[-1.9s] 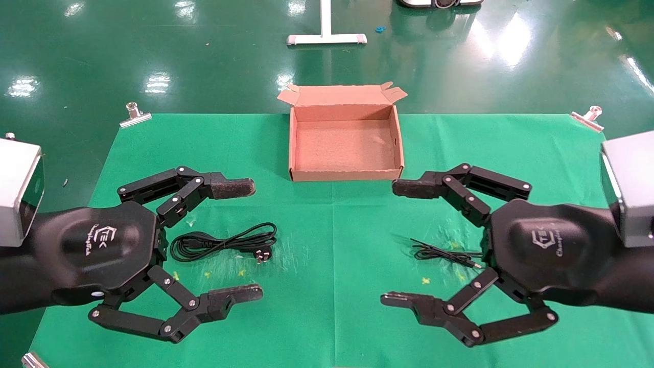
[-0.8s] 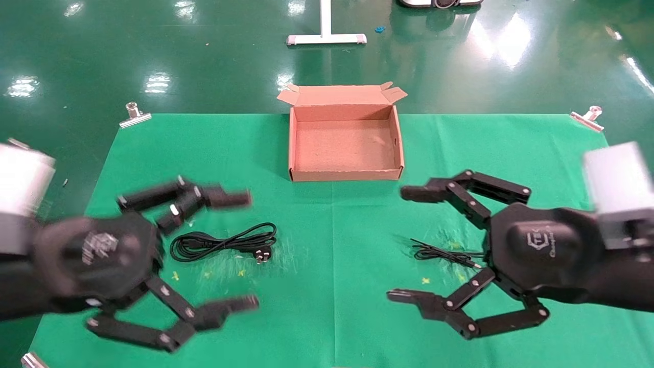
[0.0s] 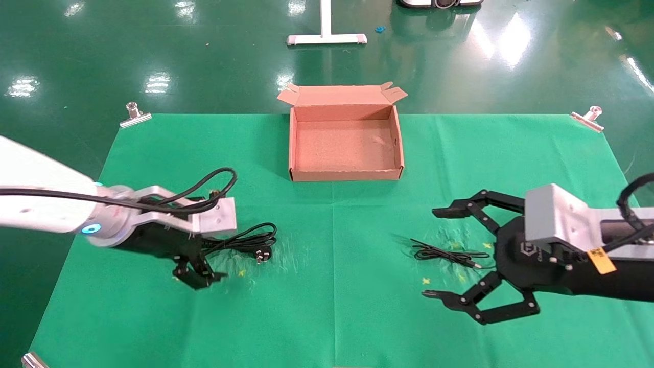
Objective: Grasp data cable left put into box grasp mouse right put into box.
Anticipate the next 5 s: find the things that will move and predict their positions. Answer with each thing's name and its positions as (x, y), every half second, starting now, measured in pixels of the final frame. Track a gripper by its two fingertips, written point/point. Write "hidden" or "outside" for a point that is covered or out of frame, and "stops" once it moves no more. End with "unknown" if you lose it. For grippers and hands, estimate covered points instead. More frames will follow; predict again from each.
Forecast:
black coiled power cable: (223, 243) (223, 244) (225, 247) (226, 247) (226, 247) (226, 247) (226, 247) (226, 247) (227, 243) (224, 237) (242, 200)
black wired mouse: (491, 242) (491, 242) (491, 242) (491, 242) (491, 242) (491, 242) (491, 242) (491, 242) (491, 242) (492, 242) (497, 231)
robot's left gripper: (219, 274)/(220, 231) (216, 244)/(211, 205) (219, 249)/(211, 209) (224, 258)/(217, 219) (224, 258)/(217, 220) (224, 258)/(217, 220) (224, 259)/(217, 220) (224, 258)/(217, 221) (224, 253)/(219, 225) (224, 245)/(222, 233) (237, 216)/(236, 211)
robot's right gripper: (434, 285)/(441, 224) (446, 285)/(453, 224) (443, 288)/(451, 227) (448, 288)/(455, 228) (452, 293)/(457, 241) (439, 275)/(449, 234) (438, 270)/(450, 232) (438, 269)/(452, 232) (443, 268)/(455, 237) (446, 259)/(452, 242) (455, 234)/(458, 229)

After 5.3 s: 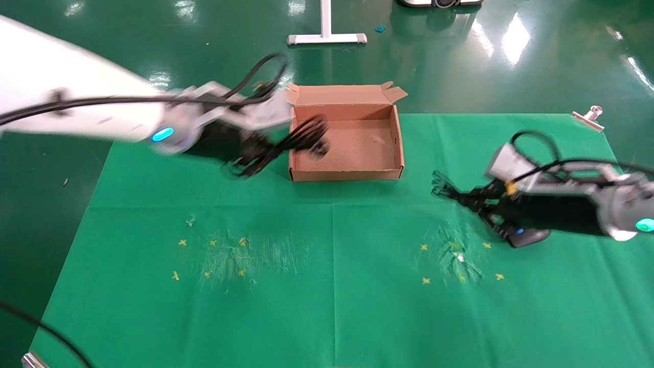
black coiled power cable: (273, 149) (323, 135) (343, 146) (343, 157) stops
black wired mouse: (503, 215) (529, 204) (503, 155) (429, 119) (337, 129) (331, 142) (331, 146) (326, 147) stops
robot's left gripper: (279, 165)/(278, 160) (339, 139)/(338, 134) (312, 131)/(310, 122) (217, 120)/(206, 99) (209, 129)/(191, 96) (208, 132)/(188, 94) (209, 132)/(188, 95) (209, 132)/(189, 95) (209, 132)/(189, 95) (209, 132)/(189, 95) (225, 155)/(205, 120)
robot's right gripper: (469, 204)/(471, 201) (518, 176)/(521, 173) (530, 120)/(532, 116) (449, 72)/(451, 68) (349, 92)/(350, 89) (355, 117)/(356, 114) (355, 118)/(357, 112) (350, 137)/(358, 118) (349, 172)/(364, 136) (358, 202)/(375, 155) (377, 243)/(391, 180)

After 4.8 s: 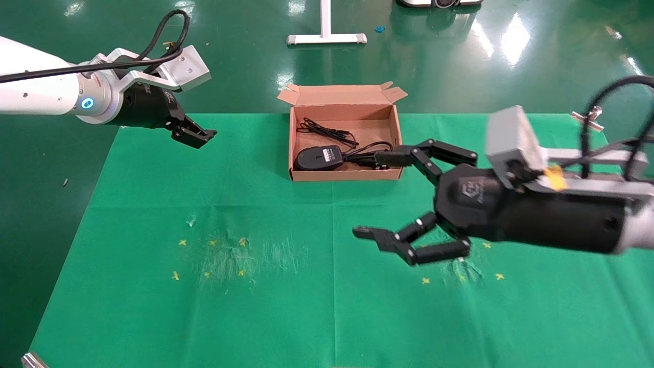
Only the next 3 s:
robot's left gripper: (213, 139)/(194, 102) (247, 186)/(229, 152) (276, 223)/(260, 185) (284, 248)/(271, 198) (258, 279)/(252, 201) (244, 291)/(241, 202) (249, 287)/(244, 202)
robot's right gripper: (368, 224)/(383, 168) (394, 274)/(402, 197) (400, 286)/(406, 203) stops

